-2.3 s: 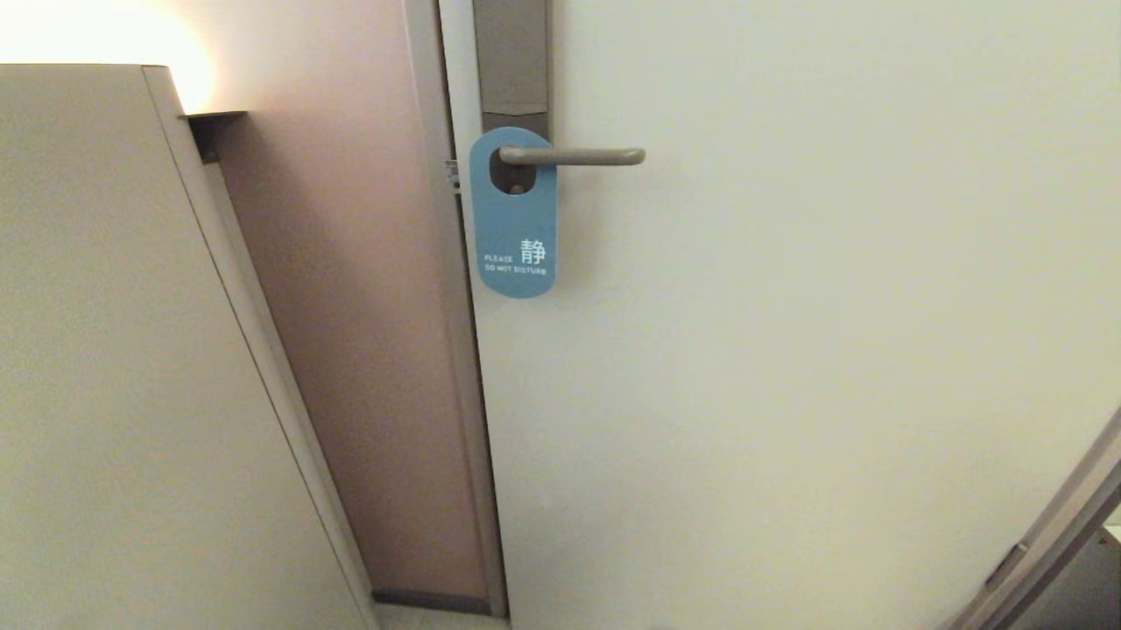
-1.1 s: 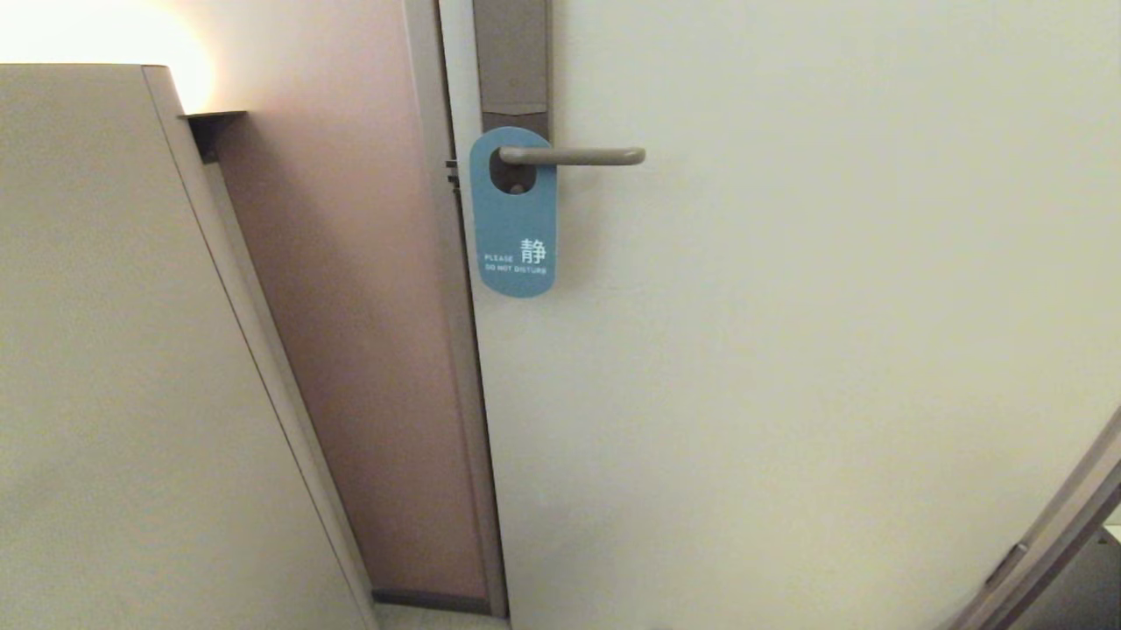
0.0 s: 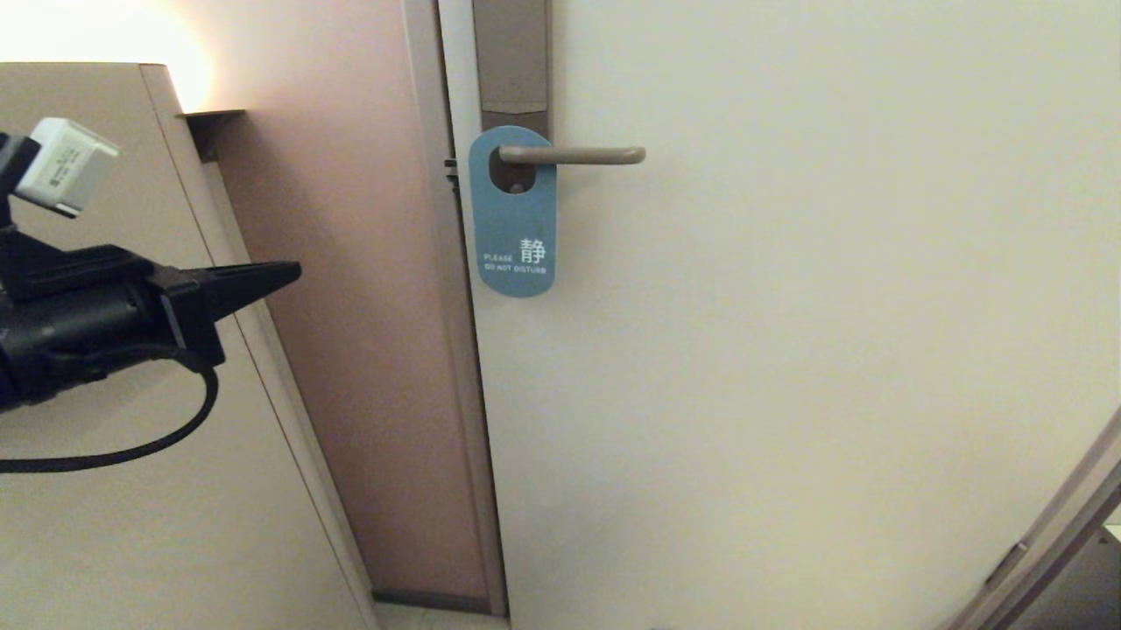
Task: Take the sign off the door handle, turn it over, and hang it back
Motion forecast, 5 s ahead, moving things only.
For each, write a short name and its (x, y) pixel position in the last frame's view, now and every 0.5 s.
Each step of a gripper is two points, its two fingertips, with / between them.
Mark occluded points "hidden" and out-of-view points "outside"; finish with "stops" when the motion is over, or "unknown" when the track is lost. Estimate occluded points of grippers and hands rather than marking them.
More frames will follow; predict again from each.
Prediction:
robot's left gripper: (292, 277)/(293, 278) (374, 268)/(375, 268) (422, 265)/(424, 265) (431, 263)/(466, 275) (441, 265)/(482, 285) (455, 249)/(497, 271) (468, 248)/(507, 271) (474, 251)/(513, 274) (487, 244)/(525, 265) (502, 246)/(541, 268) (503, 256)/(542, 279)

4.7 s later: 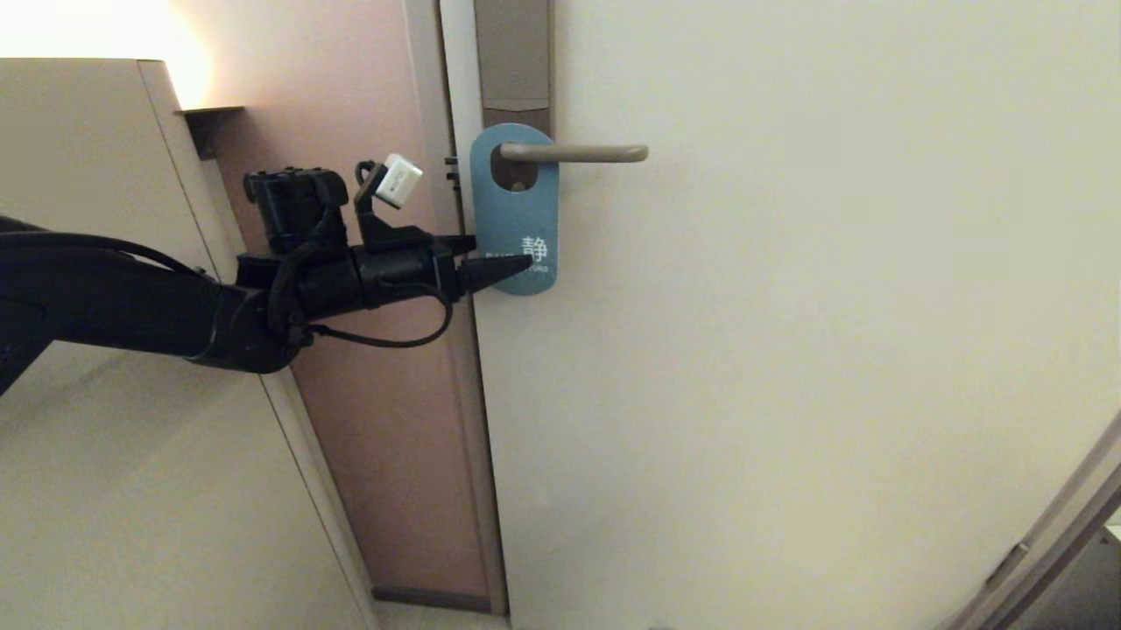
robot's left gripper: (504, 249)/(543, 271) (502, 257)/(542, 281) (499, 257)/(538, 281) (501, 257)/(541, 282) (516, 256)/(565, 282) (516, 246)/(575, 275) (499, 243)/(563, 276) (491, 240)/(560, 272) (488, 234)/(557, 266) (490, 230)/(558, 260) (505, 231)/(550, 250)

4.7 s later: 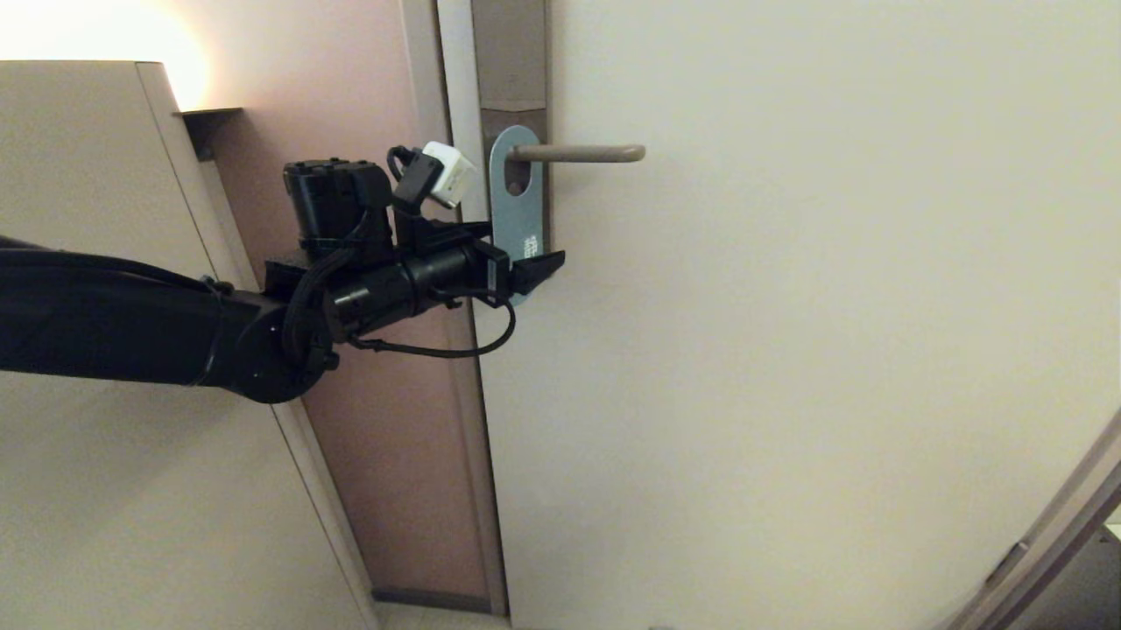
blue do-not-disturb sign: (517, 217) (513, 212) (519, 209) (526, 205) (540, 204) (556, 203) (589, 202) (607, 200) (619, 196) (646, 197) (679, 210)
robot's left gripper: (492, 230)/(560, 260) (516, 233)/(540, 243) (527, 238)/(530, 239) (534, 233)/(536, 234) (555, 234)/(557, 235) (564, 231)/(566, 232) (596, 225)/(598, 225) (606, 226)/(608, 227) (620, 222)/(622, 223) (644, 224)/(646, 225) (675, 248)/(677, 249)

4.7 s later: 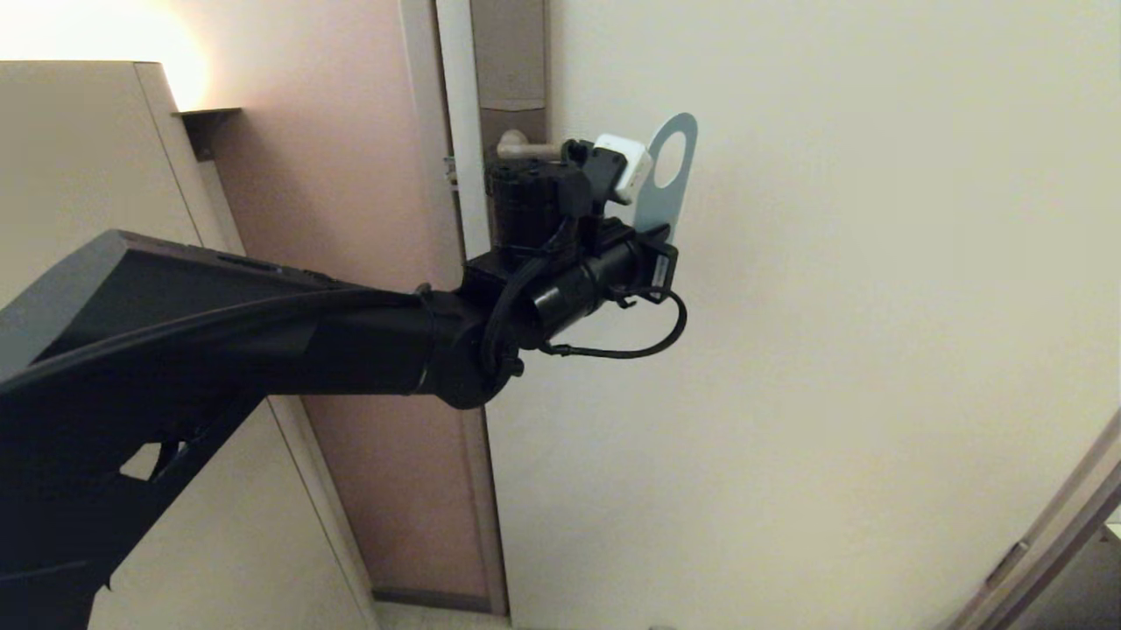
blue do-not-disturb sign: (662, 201) (694, 218) (726, 235) (737, 255) (703, 279) (664, 312) (643, 302) (670, 282) (725, 265) (762, 259) (815, 263)
robot's left gripper: (662, 231)/(664, 232) (682, 259)/(685, 261) (725, 311)/(727, 313) (779, 332)/(782, 334) (750, 359)/(752, 362) (687, 393)/(690, 395) (672, 388)/(674, 391) (697, 332)/(699, 334) (755, 318)/(756, 320) (787, 314)/(789, 315) (843, 320)/(845, 321)
robot's right gripper: outside outside outside outside outside outside outside outside (1095, 537)/(1096, 535) (982, 408)/(983, 407) (891, 387)/(891, 385)

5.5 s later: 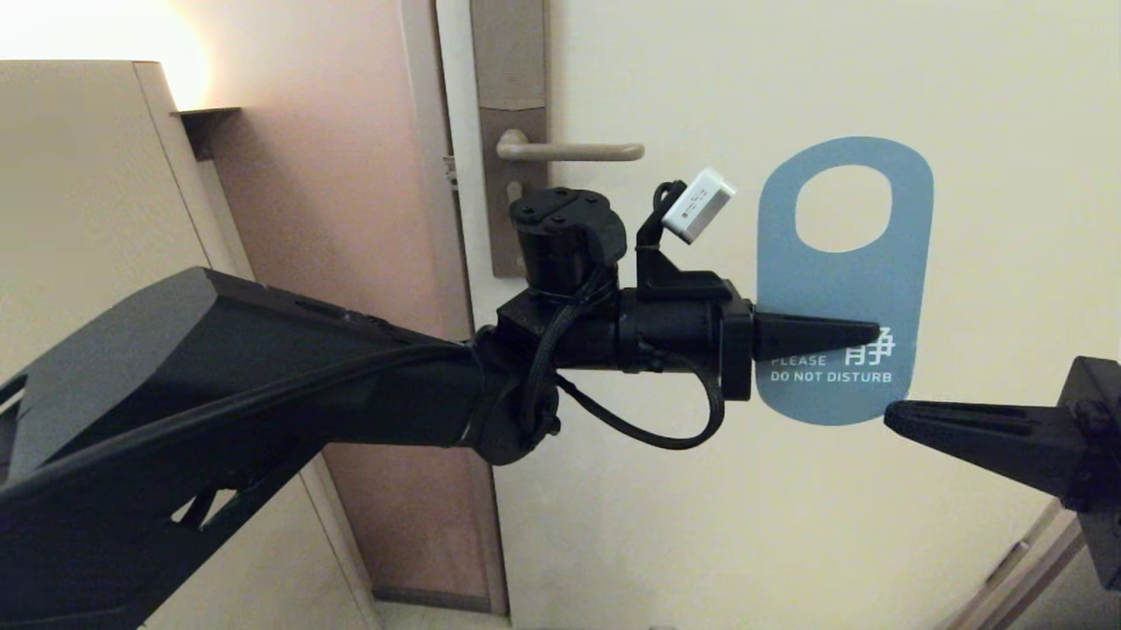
blue do-not-disturb sign: (843, 280) (829, 264) (815, 247) (808, 251) (788, 266) (788, 276) (811, 288) (836, 297) (855, 301) (875, 305) (887, 297)
robot's left gripper: (864, 337)/(866, 338) (844, 324)/(846, 325) (845, 309)/(847, 310) (841, 299)/(843, 300) (823, 319)/(824, 320) (815, 323)/(816, 324) (843, 339)/(845, 340) (877, 349)/(879, 350) (898, 356)/(900, 357) (912, 357)/(914, 358) (913, 345)/(915, 346)
robot's right gripper: (884, 407)/(885, 405) (898, 424)/(898, 423) (878, 370)/(878, 369) (858, 374)/(863, 364) (850, 407)/(872, 369) (856, 426)/(881, 374) (853, 408)/(881, 352) (847, 410)/(872, 347) (844, 420)/(866, 348) (850, 424)/(871, 348) (849, 435)/(868, 354)

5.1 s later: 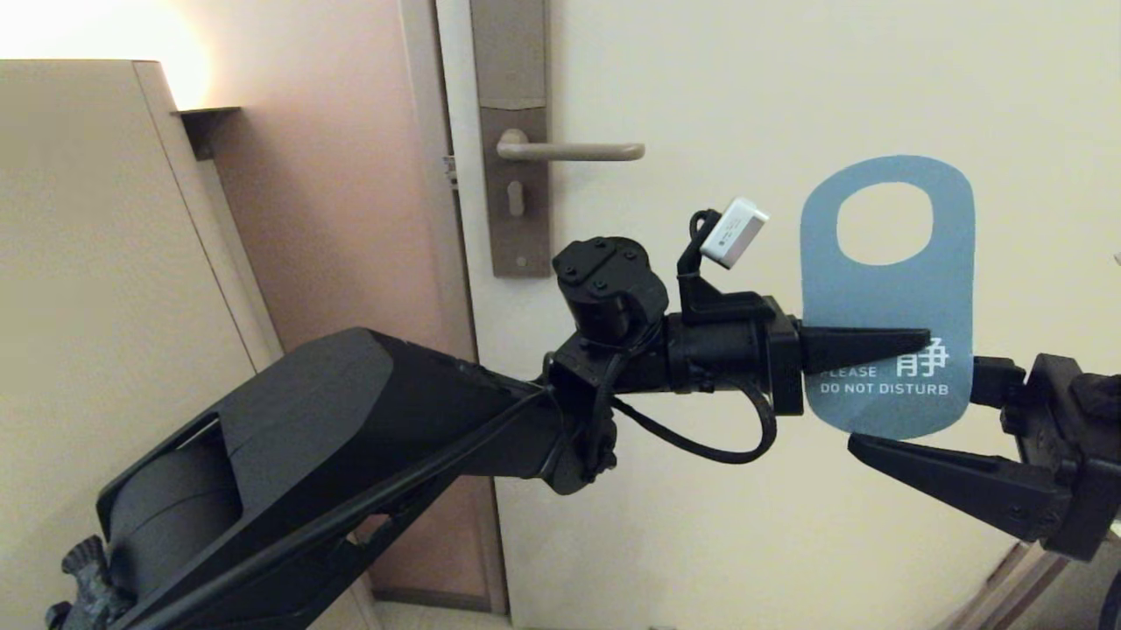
blue do-not-disturb sign: (888, 296) (892, 297) (893, 314) (892, 319) (891, 319) (887, 320) (882, 319) (882, 322) (888, 319) (898, 310) (904, 304)
robot's left gripper: (913, 342)/(916, 344) (914, 337)/(916, 339) (911, 354)/(913, 356) (905, 351)/(907, 353) (897, 364)/(899, 365) (898, 362)/(900, 364) (870, 358)/(912, 388) (814, 330)/(867, 366) (758, 325)/(809, 361) (713, 327)/(761, 370) (685, 334)/(734, 387)
robot's right gripper: (847, 438)/(866, 356) (841, 439)/(862, 358) (837, 446)/(859, 367) (838, 429)/(852, 383) (843, 411)/(844, 408) (844, 411)/(845, 408) (845, 412)/(845, 410) (844, 415)/(845, 412) (844, 416)/(845, 414) (853, 407)/(854, 405) (872, 391)/(873, 389)

